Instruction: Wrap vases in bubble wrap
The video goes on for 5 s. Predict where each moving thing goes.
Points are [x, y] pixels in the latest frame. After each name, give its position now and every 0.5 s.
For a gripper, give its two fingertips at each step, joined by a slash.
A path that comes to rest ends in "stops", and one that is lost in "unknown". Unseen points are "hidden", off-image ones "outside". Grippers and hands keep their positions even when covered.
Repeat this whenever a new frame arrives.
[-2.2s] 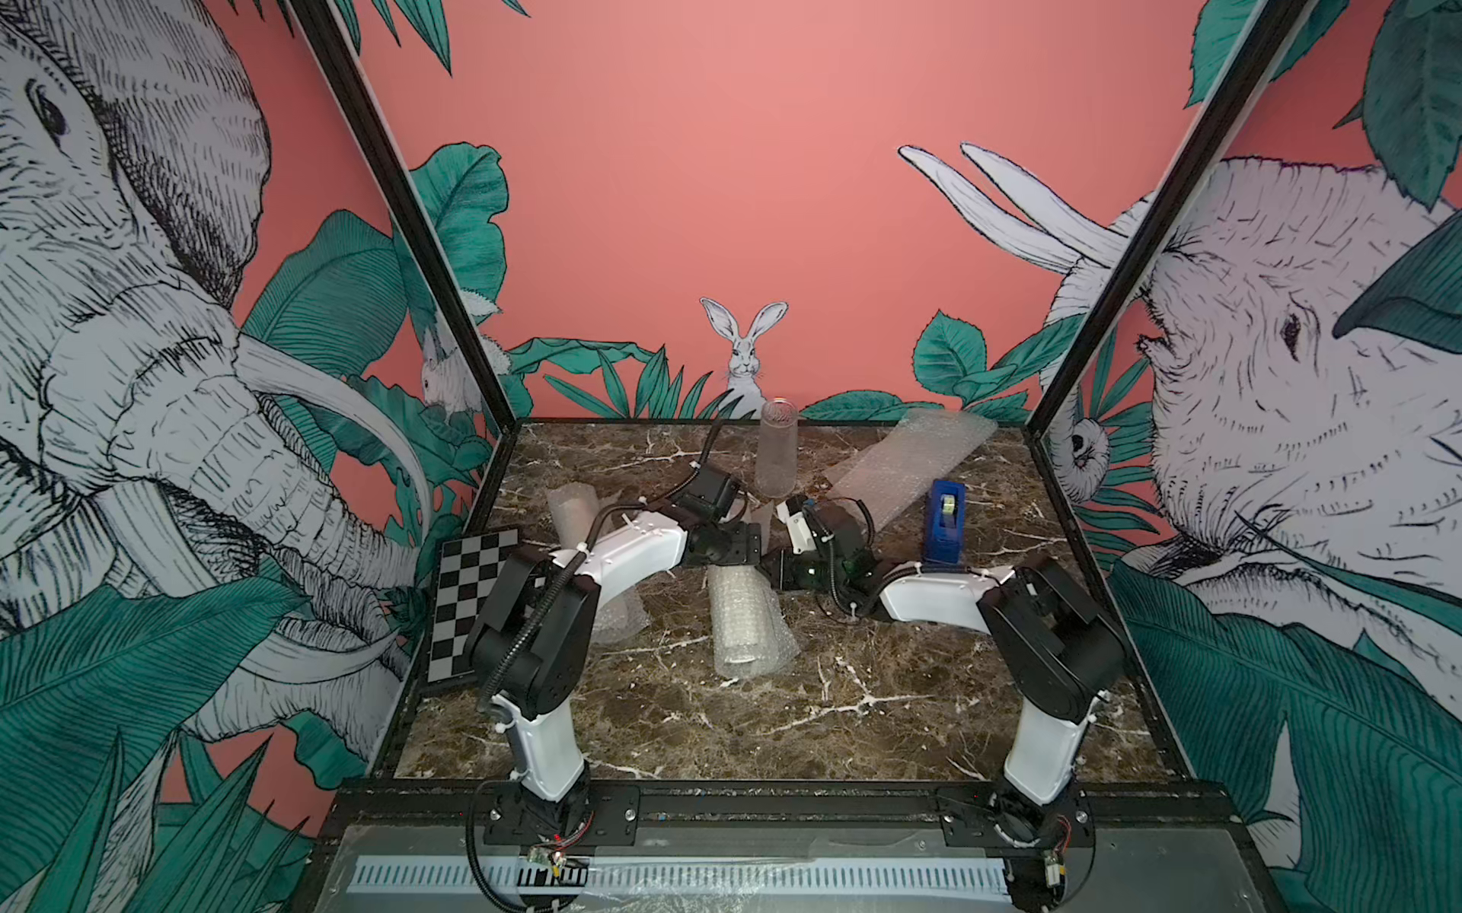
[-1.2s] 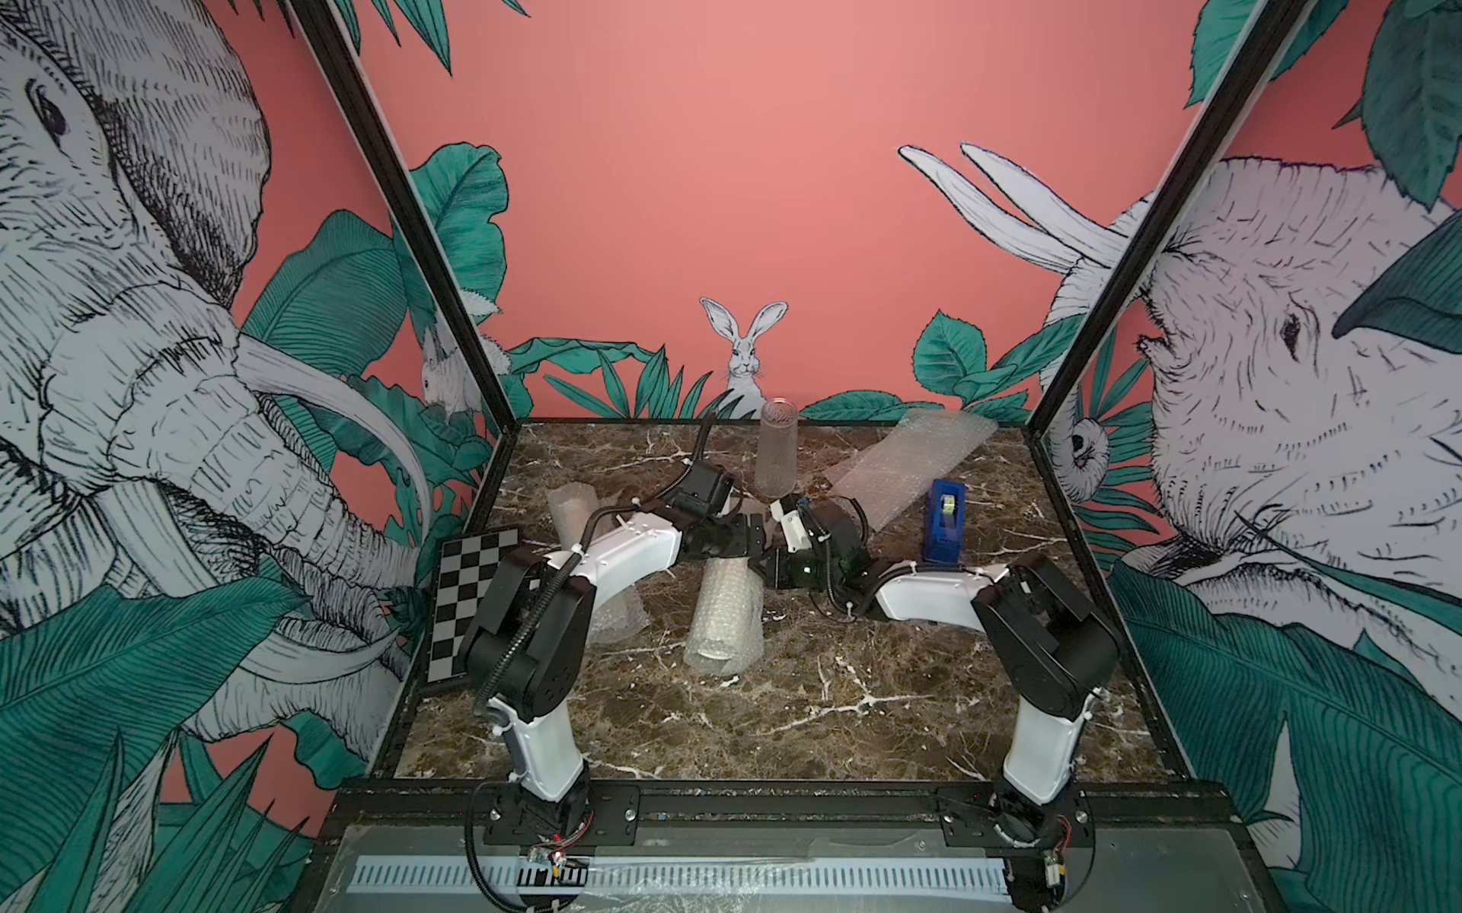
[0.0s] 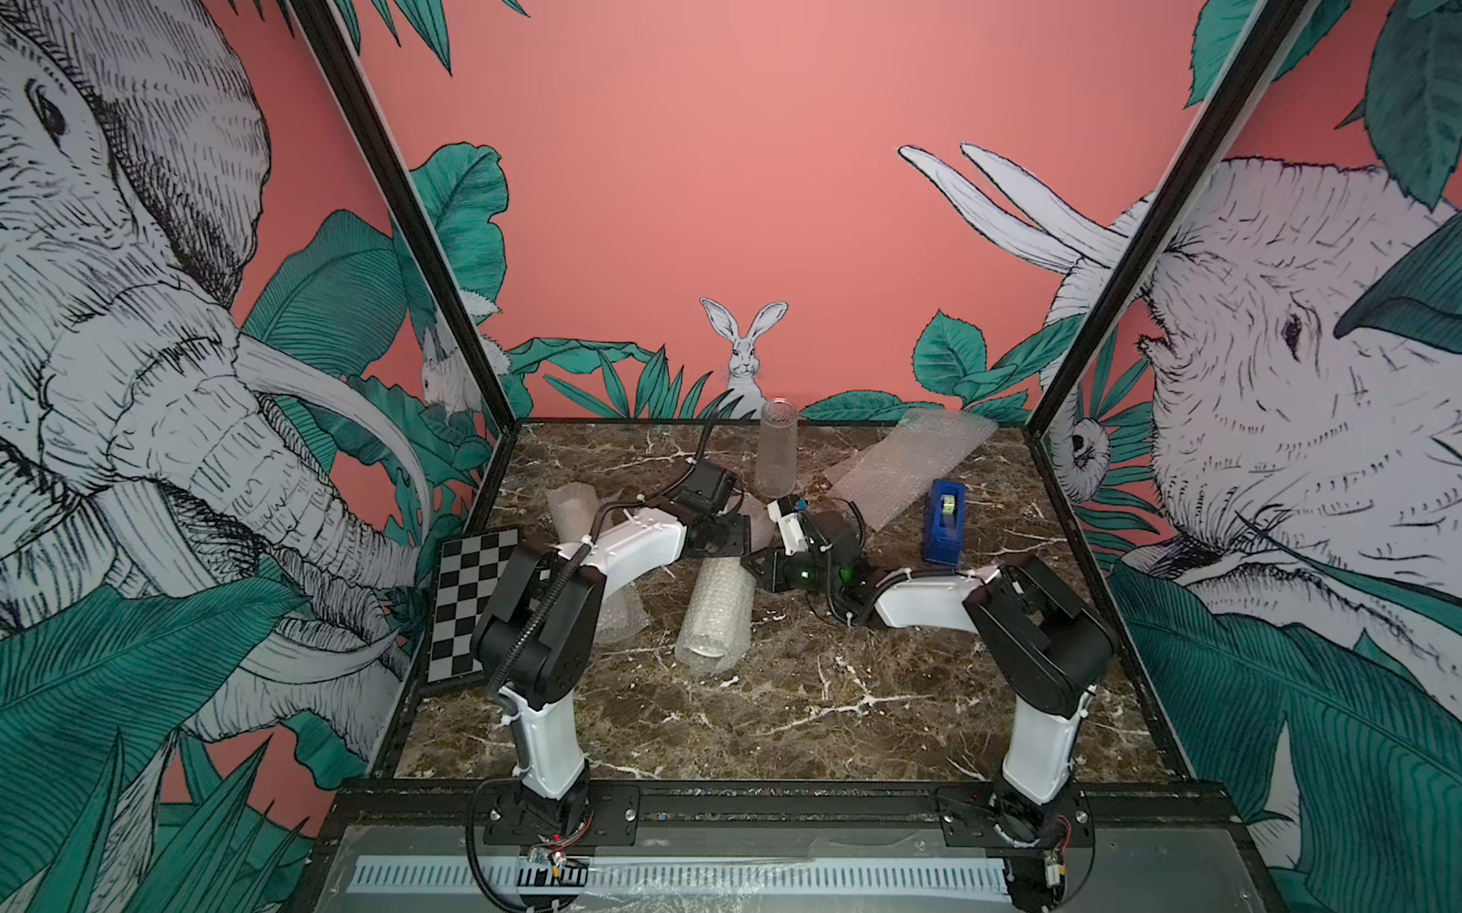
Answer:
right gripper: [742, 559]/[747, 568] [827, 531]/[830, 539] [905, 521]/[908, 529] [962, 523]/[964, 531] [952, 523]/[954, 528] [947, 521]/[949, 526] [947, 522]/[949, 527] [951, 525]/[953, 530] [964, 533]/[967, 537] [972, 559]/[974, 563] [956, 580]/[958, 585]

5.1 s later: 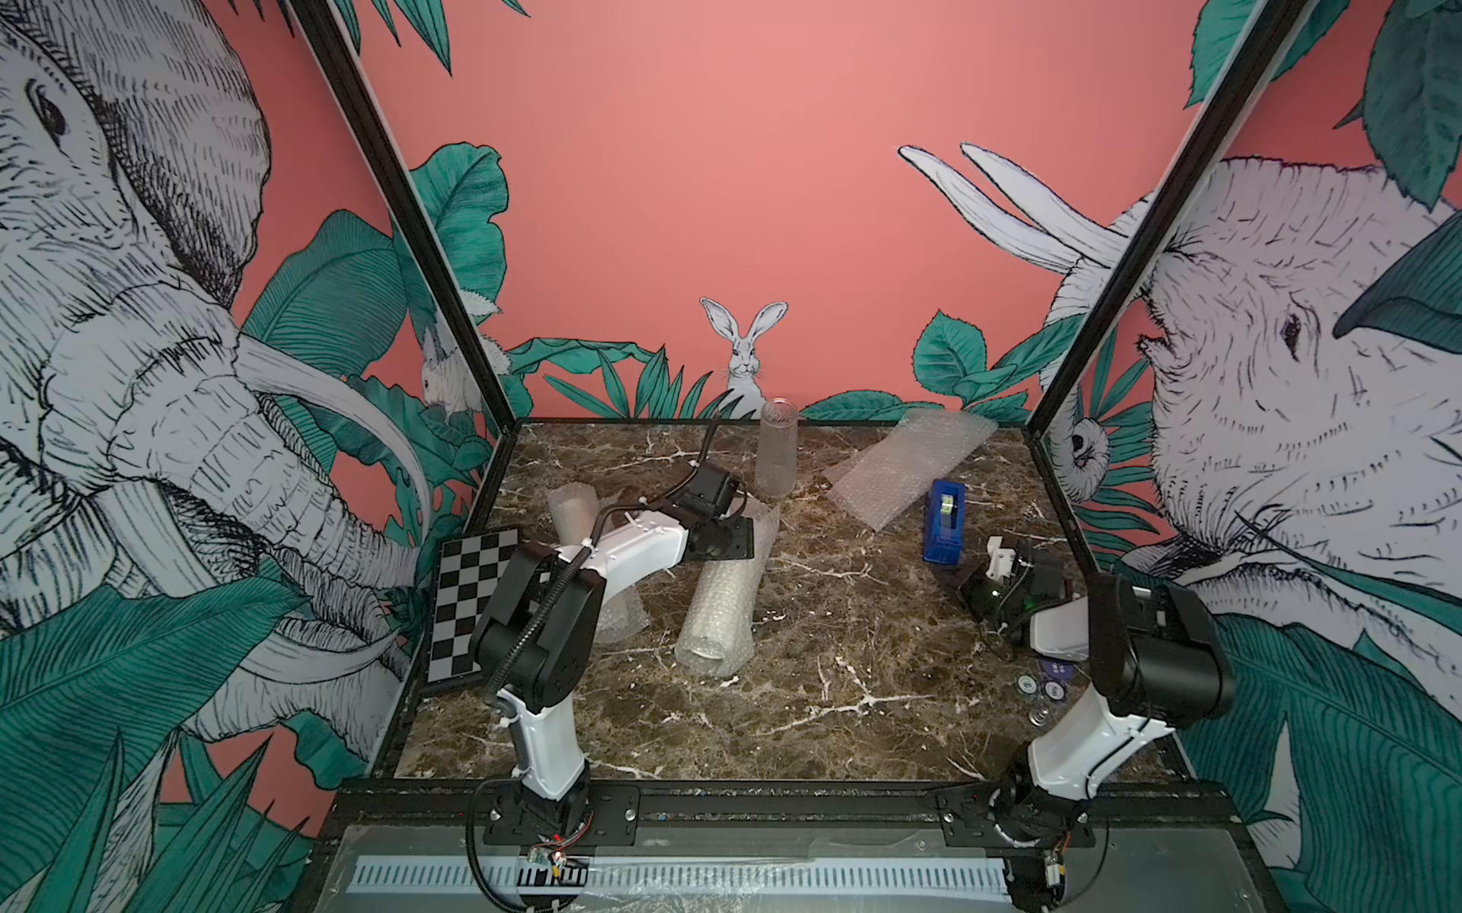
right gripper: [953, 584]/[955, 589] [943, 584]/[945, 588] [928, 580]/[930, 584] [868, 574]/[870, 579] [778, 582]/[780, 586] [752, 599]/[754, 604] [745, 590]/[748, 595] [743, 585]/[745, 590] [740, 584]/[741, 590] stops

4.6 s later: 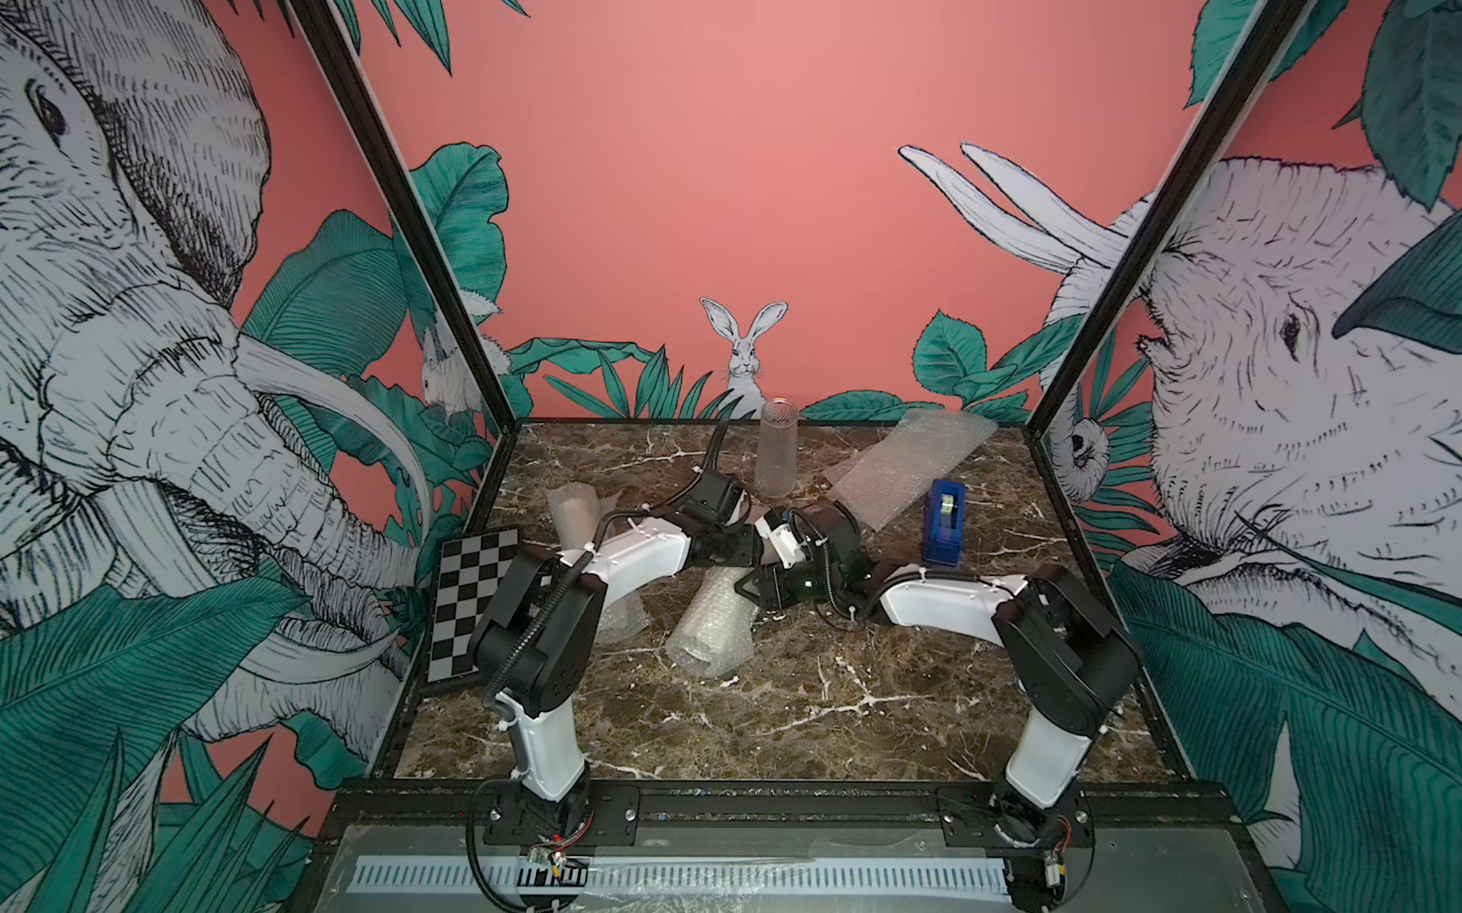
right gripper: [736, 584]/[736, 591] [733, 583]/[734, 588] [741, 591]/[743, 596] [746, 597]/[748, 602] [740, 605]/[742, 610] [741, 609]/[744, 614] [743, 612]/[746, 617] [745, 616]/[747, 620] [741, 607]/[743, 612] [727, 596]/[730, 600] [742, 597]/[745, 602]

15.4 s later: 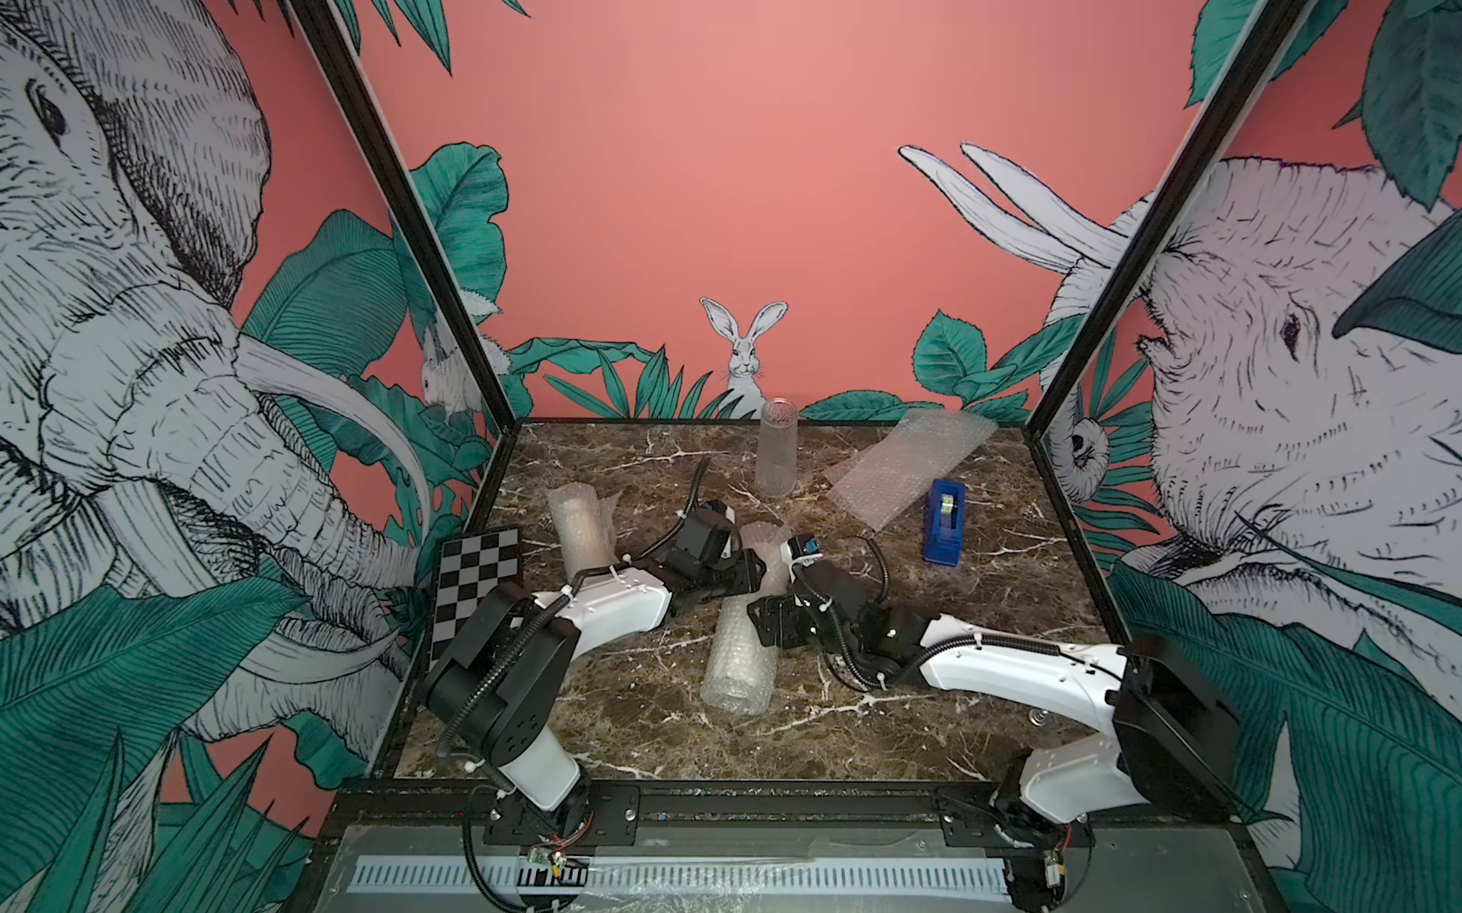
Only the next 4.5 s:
white vase in bubble wrap: [747, 621] [747, 621] [747, 621] [745, 618] [747, 619] [747, 619] [746, 618] [745, 616] [707, 567] [683, 531]
left gripper: [756, 587]/[765, 566] [756, 587]/[765, 566] [756, 587]/[765, 566] [750, 585]/[757, 563] [749, 584]/[756, 561] [749, 609]/[761, 583] [752, 626]/[765, 601] [756, 637]/[768, 614] [722, 586]/[730, 565] [705, 541]/[711, 522]
right gripper: [747, 607]/[763, 641] [742, 616]/[758, 651] [745, 612]/[761, 648] [750, 608]/[766, 643] [765, 621]/[779, 653] [781, 608]/[796, 643] [809, 599]/[822, 636] [848, 593]/[854, 630] [897, 574]/[891, 609] [902, 564]/[898, 598]

